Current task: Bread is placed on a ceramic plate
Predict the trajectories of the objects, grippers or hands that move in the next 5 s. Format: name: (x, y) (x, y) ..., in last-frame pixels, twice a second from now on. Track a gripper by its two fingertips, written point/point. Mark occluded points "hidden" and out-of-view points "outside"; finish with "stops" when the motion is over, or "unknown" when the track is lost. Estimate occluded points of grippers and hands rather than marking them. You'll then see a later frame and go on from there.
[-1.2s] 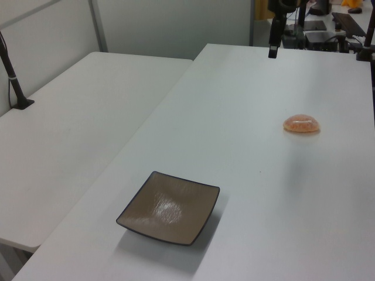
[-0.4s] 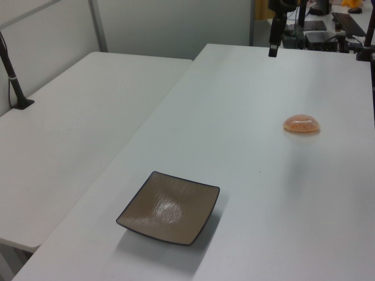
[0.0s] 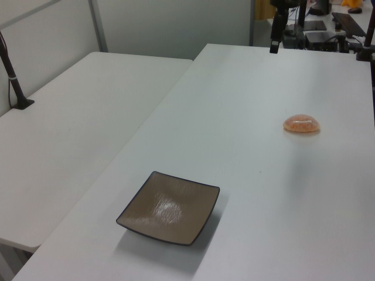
oval bread roll: (301, 124) (301, 124) (301, 124) (301, 124) (301, 124) (301, 124) (301, 123) (302, 115) (293, 84) (273, 77) (247, 85)
gripper: (277, 43)/(273, 53) (289, 65)/(287, 77) (312, 88)/(312, 102) (312, 97)/(311, 111) (306, 107)/(306, 121) (305, 114)/(306, 129) (302, 123)/(303, 135) (302, 118)/(303, 124) (295, 88)/(294, 93) (279, 69)/(278, 73) (248, 89)/(247, 93)

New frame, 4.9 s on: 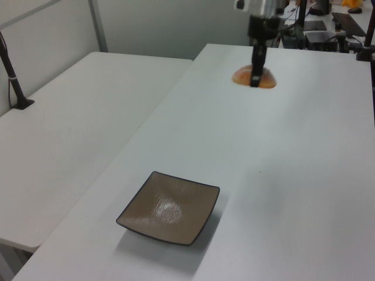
oval bread roll: (254, 77) (209, 127) (182, 173) (170, 198) (168, 211) stops
gripper: (254, 84)/(254, 88) (208, 132)/(206, 138) (179, 177)/(177, 184) (171, 198)/(168, 208) (171, 194)/(168, 211) (166, 158)/(160, 174) (215, 92)/(208, 106) (278, 41)/(267, 53) (302, 36)/(290, 46) (278, 40)/(270, 48) (277, 40)/(268, 49)

